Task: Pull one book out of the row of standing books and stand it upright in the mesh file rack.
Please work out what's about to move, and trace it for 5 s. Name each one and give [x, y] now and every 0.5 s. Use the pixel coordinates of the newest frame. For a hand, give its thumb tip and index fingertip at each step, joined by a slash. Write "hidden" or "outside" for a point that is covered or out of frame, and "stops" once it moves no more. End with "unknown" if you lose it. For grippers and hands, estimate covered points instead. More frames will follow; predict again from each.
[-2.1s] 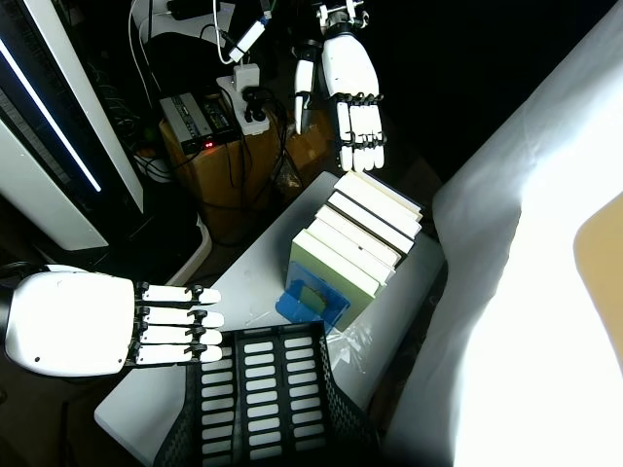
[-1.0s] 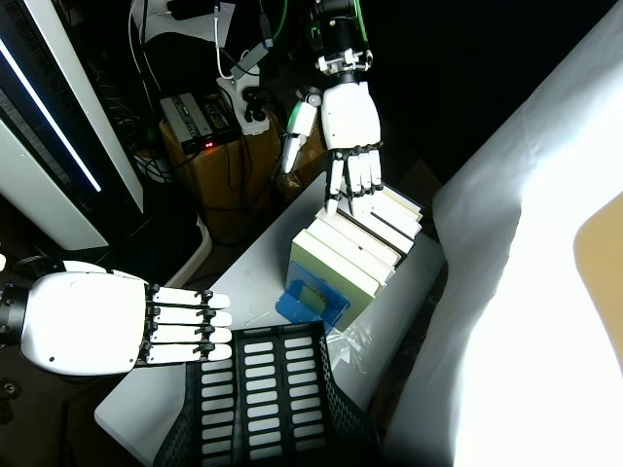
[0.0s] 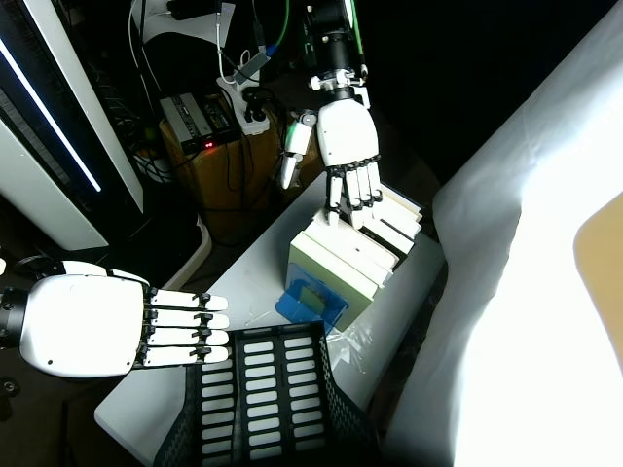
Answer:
beige book: [346, 252] [334, 243] [320, 234] [313, 230] [311, 228] stops
left robot hand: [150, 286]/[228, 304] [148, 288]/[225, 306] [147, 289]/[223, 308] [146, 291]/[222, 309] [145, 293]/[222, 310] [144, 294]/[222, 311] [157, 261]/[235, 264] [198, 223]/[263, 224] [238, 198]/[293, 191] [262, 190]/[309, 172] [268, 194]/[317, 167]
right robot hand: [284, 188]/[332, 225] [264, 173]/[315, 214] [247, 155]/[294, 208] [239, 144]/[281, 200] [235, 136]/[273, 191] [232, 129]/[265, 182] [260, 117]/[307, 165] [305, 91]/[367, 127] [349, 72]/[407, 91] [365, 69]/[422, 75] [369, 64]/[428, 69]

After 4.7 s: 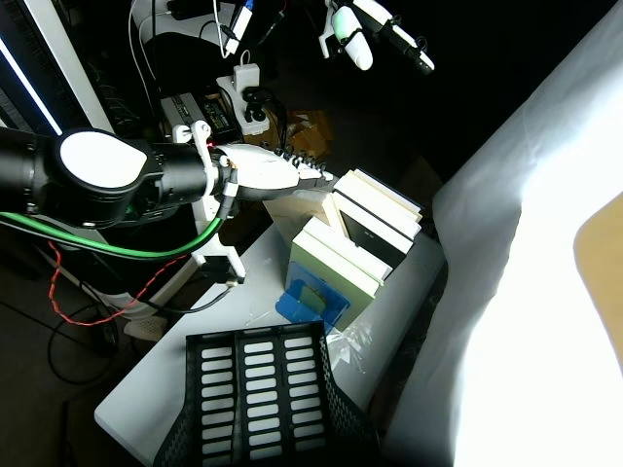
left robot hand: [269, 190]/[314, 166] [268, 197]/[319, 167] [265, 199]/[316, 170] [262, 201]/[312, 172] [260, 202]/[309, 174] [262, 208]/[310, 180] [266, 211]/[313, 185] [273, 214]/[300, 201] [274, 215]/[303, 203] [274, 215]/[303, 203] [275, 204]/[305, 192]
right robot hand: [367, 69]/[425, 72] [371, 60]/[429, 66] [375, 55]/[431, 61] [379, 50]/[433, 55] [384, 45]/[435, 51] [384, 45]/[435, 51] [384, 43]/[435, 49] [383, 40]/[435, 45] stops

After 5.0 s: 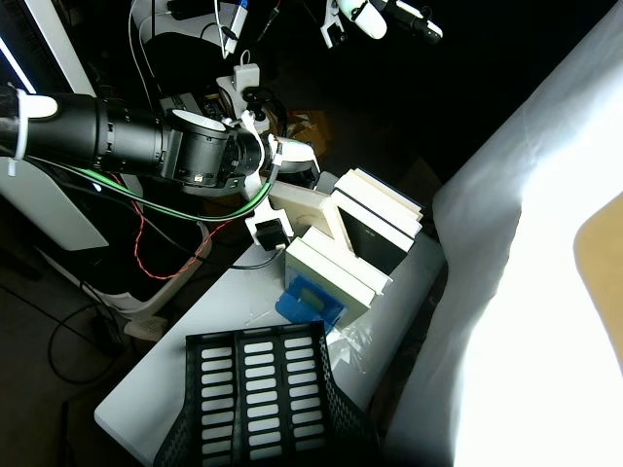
beige book: [311, 223] [316, 224] [326, 222] [335, 218] [337, 211] [328, 223] [316, 252] [296, 308] [277, 353] [276, 348] [288, 345]
left robot hand: [275, 204]/[305, 192] [279, 203]/[311, 192] [288, 202]/[326, 190] [294, 199]/[340, 187] [294, 194]/[345, 185] [288, 202]/[341, 194] [277, 224]/[334, 216] [258, 269]/[318, 268] [242, 305]/[301, 310] [242, 305]/[297, 308] [252, 307]/[305, 306]
right robot hand: [382, 37]/[434, 42] [382, 38]/[434, 42] [382, 39]/[435, 42] [382, 38]/[436, 42] [383, 36]/[437, 42] [382, 37]/[436, 45] [382, 39]/[437, 48] [383, 41]/[438, 50] [379, 49]/[435, 51] [372, 54]/[431, 52] [370, 52]/[430, 52]

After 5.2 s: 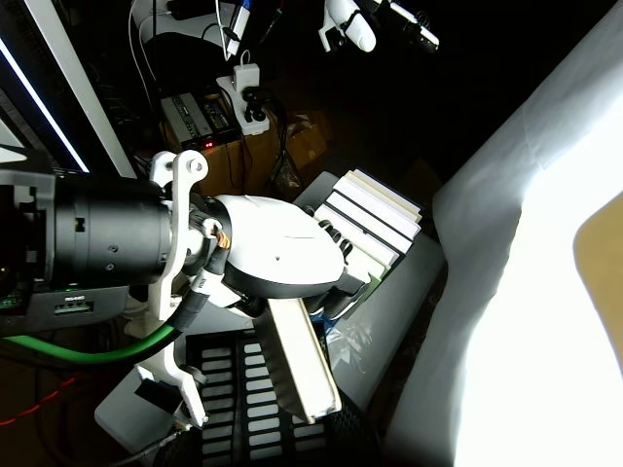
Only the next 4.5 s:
beige book: [293, 350] [297, 386] [293, 403] [291, 411] [292, 420] [295, 418] [304, 399] stops
left robot hand: [255, 313]/[308, 310] [262, 346]/[317, 338] [260, 366]/[317, 366] [261, 382]/[319, 385] [263, 392]/[321, 399] [263, 401]/[335, 401] [260, 402]/[370, 379] [258, 345]/[357, 326] [258, 232]/[346, 241] [201, 197]/[307, 210]
right robot hand: [371, 51]/[430, 52] [371, 47]/[430, 54] [371, 46]/[430, 54] [371, 44]/[430, 54] [370, 44]/[430, 54] [370, 44]/[429, 55] [370, 44]/[429, 55] [368, 45]/[429, 55] [369, 46]/[428, 57] [348, 65]/[417, 83]

